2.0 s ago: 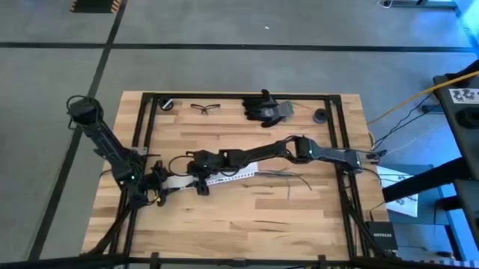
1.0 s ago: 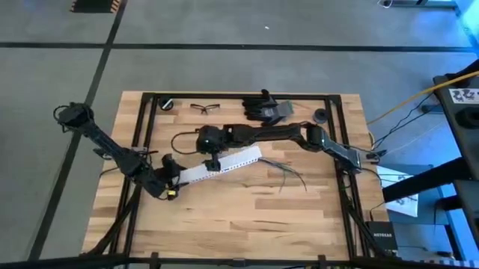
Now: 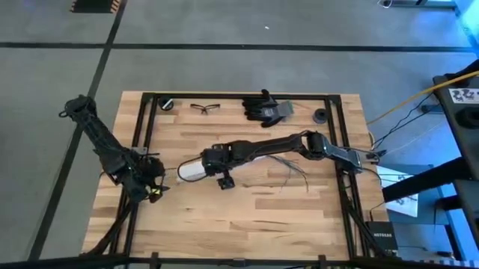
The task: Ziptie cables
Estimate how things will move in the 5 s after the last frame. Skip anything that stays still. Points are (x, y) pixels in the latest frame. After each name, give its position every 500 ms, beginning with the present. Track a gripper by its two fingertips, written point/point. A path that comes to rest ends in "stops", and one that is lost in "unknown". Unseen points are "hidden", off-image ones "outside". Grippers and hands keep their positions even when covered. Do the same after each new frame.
left gripper: (170, 188)/(166, 174) (177, 185)/(171, 172) (182, 181)/(180, 166) (180, 178)/(178, 164) (182, 177)/(179, 163) stops
right gripper: (216, 174)/(213, 160) (217, 172)/(213, 157) (214, 172)/(211, 156) (214, 172)/(211, 156) (213, 171)/(210, 156) (212, 169)/(210, 156) (211, 168)/(209, 156) (212, 168)/(209, 156) (210, 168)/(209, 157) (205, 170)/(205, 158) (204, 170)/(204, 158)

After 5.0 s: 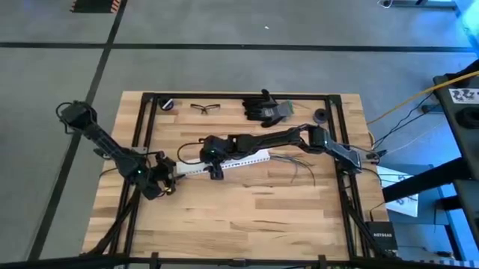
left gripper: (185, 176)/(180, 162) (184, 178)/(180, 164) (184, 179)/(179, 165) (183, 179)/(179, 165) (179, 180)/(176, 167) (174, 180)/(173, 167) (174, 167)/(173, 156) (174, 154)/(173, 144) (179, 153)/(178, 144) (184, 155)/(183, 146) (183, 152)/(182, 143)
right gripper: (204, 170)/(204, 158) (214, 164)/(214, 156) (218, 162)/(218, 155) (213, 166)/(213, 159) (217, 168)/(217, 161) (226, 167)/(225, 160) (245, 159)/(245, 155) (264, 151)/(264, 149) (275, 152)/(275, 150) (284, 155)/(284, 153) (289, 155)/(289, 153)

